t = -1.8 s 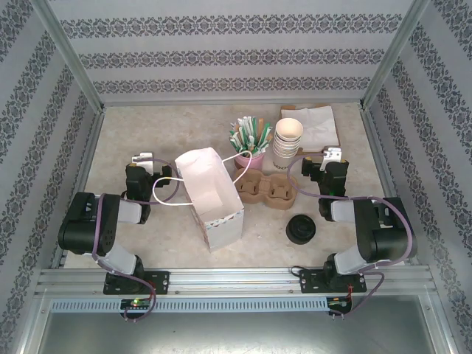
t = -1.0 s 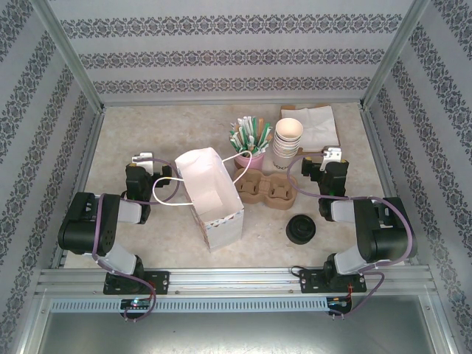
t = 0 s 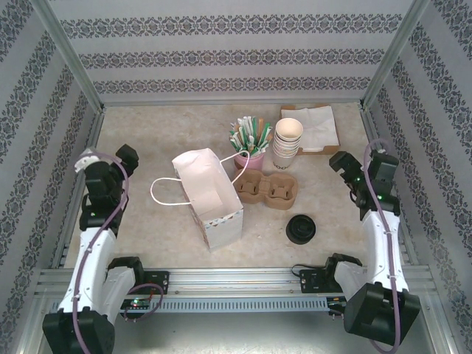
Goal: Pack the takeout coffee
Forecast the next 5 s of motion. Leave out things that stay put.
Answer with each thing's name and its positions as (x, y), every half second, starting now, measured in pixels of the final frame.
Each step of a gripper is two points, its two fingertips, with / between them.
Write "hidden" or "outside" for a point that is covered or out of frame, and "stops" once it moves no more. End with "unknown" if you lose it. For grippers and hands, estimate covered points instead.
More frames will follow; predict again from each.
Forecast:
black paper coffee cup: (288, 136) (288, 136) (288, 136) (288, 136) (288, 136) (287, 135) (287, 135) (289, 130) (291, 123) (294, 125) (297, 163)
robot's left gripper: (106, 167)/(126, 149) (128, 130)/(145, 120) (183, 131)/(199, 136) (187, 135)/(199, 142) (187, 134)/(199, 141) (186, 134)/(199, 140) (185, 133)/(198, 139) (185, 133)/(198, 139) (184, 133)/(198, 138) (184, 132)/(198, 138) (175, 133)/(192, 138)
robot's right gripper: (336, 158)/(354, 177) (320, 137)/(333, 148) (306, 129)/(316, 137) (298, 126)/(308, 133) (297, 129)/(305, 134) (299, 130)/(303, 133) (299, 128)/(303, 131) (300, 130)/(302, 132) (301, 130)/(302, 130) (312, 110)/(312, 111) (320, 149)/(320, 149)

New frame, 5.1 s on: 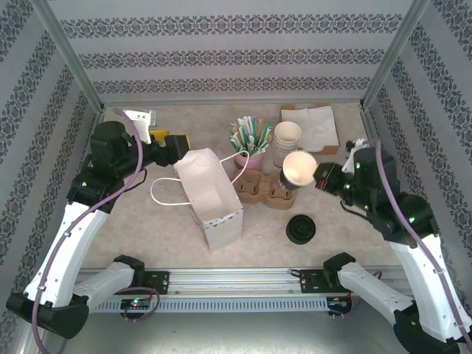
black paper coffee cup: (298, 170) (275, 218) (269, 226) (274, 229) stops
robot's left gripper: (170, 133)/(189, 137) (147, 155)/(168, 157) (147, 166)/(168, 167) (147, 171)/(167, 172) (141, 179)/(162, 180) (143, 183)/(164, 183) stops
robot's right gripper: (316, 169)/(316, 169) (290, 213)/(290, 213) (283, 221)/(284, 221) (287, 217)/(305, 222) (310, 226)/(323, 232) (310, 226)/(317, 229) (311, 229)/(316, 231) (313, 230)/(316, 231) (312, 229)/(318, 232) (312, 226)/(317, 229) (313, 226)/(315, 228)

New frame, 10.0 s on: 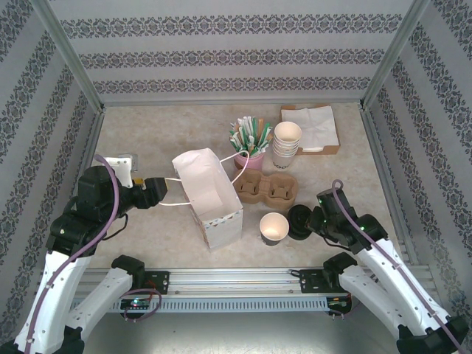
black plastic lid: (300, 218) (295, 212) (276, 223) stops
robot's right gripper: (312, 221)/(313, 222) (309, 213)/(311, 214) (289, 219)/(290, 219) (285, 220)/(287, 220) (284, 220)/(286, 220) (284, 223)/(286, 223) (283, 224)/(288, 223) (283, 223)/(291, 223) (269, 218)/(296, 216) (265, 224)/(290, 221) (264, 224)/(288, 221)

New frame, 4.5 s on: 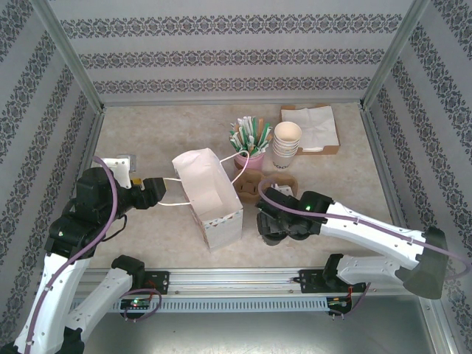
robot's left gripper: (143, 180)/(163, 180) (143, 180)/(163, 180) (143, 180)/(163, 180) (143, 180)/(163, 180) (143, 180)/(163, 180) (143, 180)/(164, 180) (143, 180)/(164, 180) (143, 180)/(164, 180) (143, 180)/(164, 180) (143, 180)/(163, 180) (172, 190)/(182, 193)

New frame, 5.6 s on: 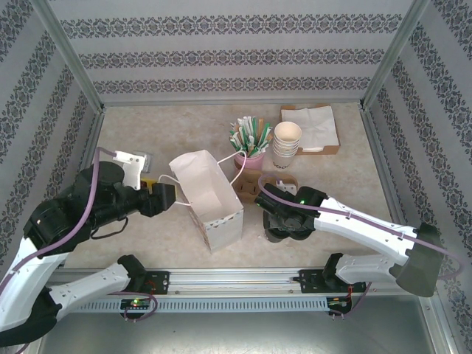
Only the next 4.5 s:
white paper bag with handles: (209, 200) (209, 200) (209, 200) (209, 200) (209, 200) (206, 198) (196, 183) (187, 169) stops
robot's left gripper: (161, 184)/(178, 188) (149, 181)/(149, 181) (148, 155)/(151, 155) (168, 151)/(182, 155) (183, 148)/(194, 155) (185, 152)/(185, 152) (165, 141)/(165, 141) (141, 127)/(163, 136) (172, 135)/(190, 141) (213, 201)/(226, 206)

